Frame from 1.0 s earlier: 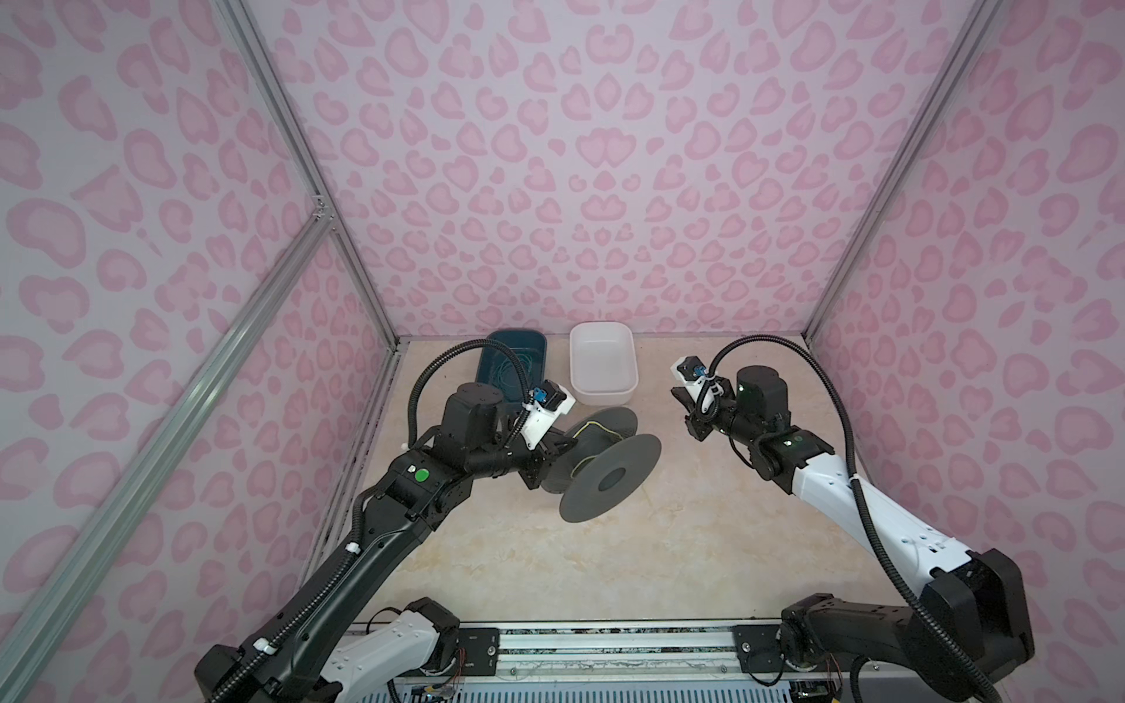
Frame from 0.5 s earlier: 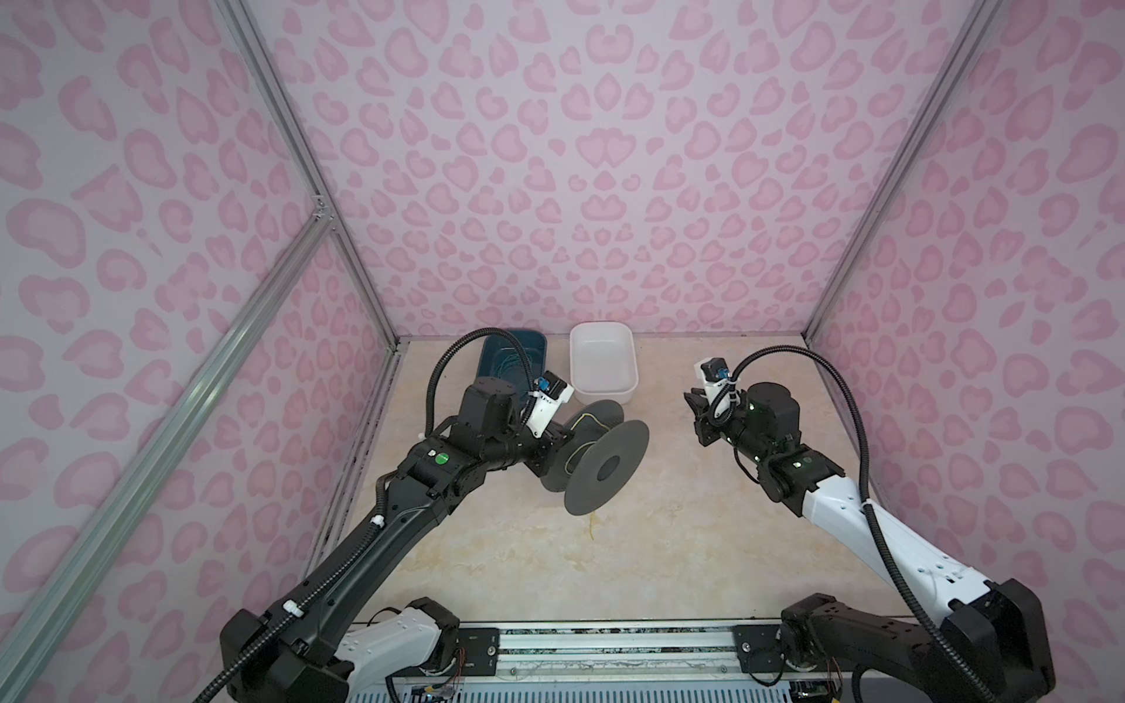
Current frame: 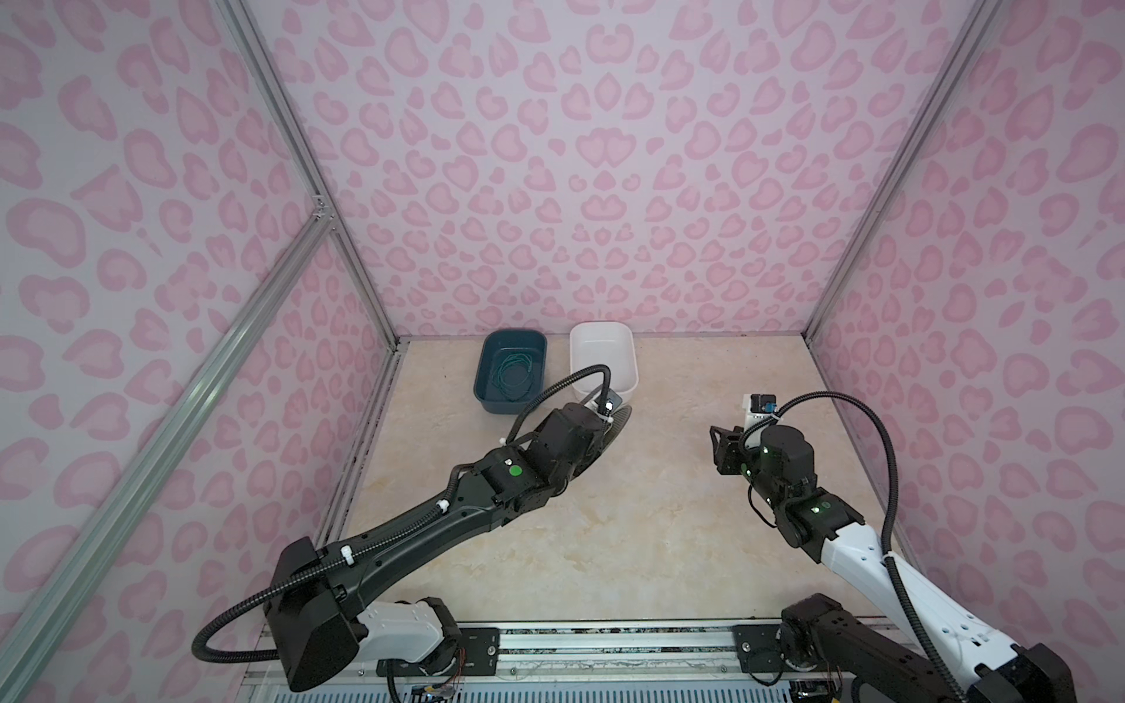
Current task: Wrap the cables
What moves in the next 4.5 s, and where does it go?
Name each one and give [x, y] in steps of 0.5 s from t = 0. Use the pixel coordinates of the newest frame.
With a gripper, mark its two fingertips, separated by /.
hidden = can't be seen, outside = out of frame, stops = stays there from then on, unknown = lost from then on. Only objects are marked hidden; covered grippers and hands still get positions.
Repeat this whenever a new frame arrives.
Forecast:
gray spool: [592, 436] [594, 462] [598, 469] [601, 475] stops
robot's left gripper: [578, 418]/[580, 420] [611, 461]/[612, 463] [623, 484]/[640, 514] [623, 468]/[657, 511] [547, 427]/[590, 460] [416, 478]/[464, 473] [438, 437]/[481, 436] stops
robot's right gripper: [712, 429]/[733, 429] [734, 429]/[759, 434] [739, 426]/[768, 433] [730, 420]/[773, 429] [724, 418]/[766, 429] [738, 421]/[784, 421] [747, 435]/[793, 438] [738, 421]/[782, 424] stops

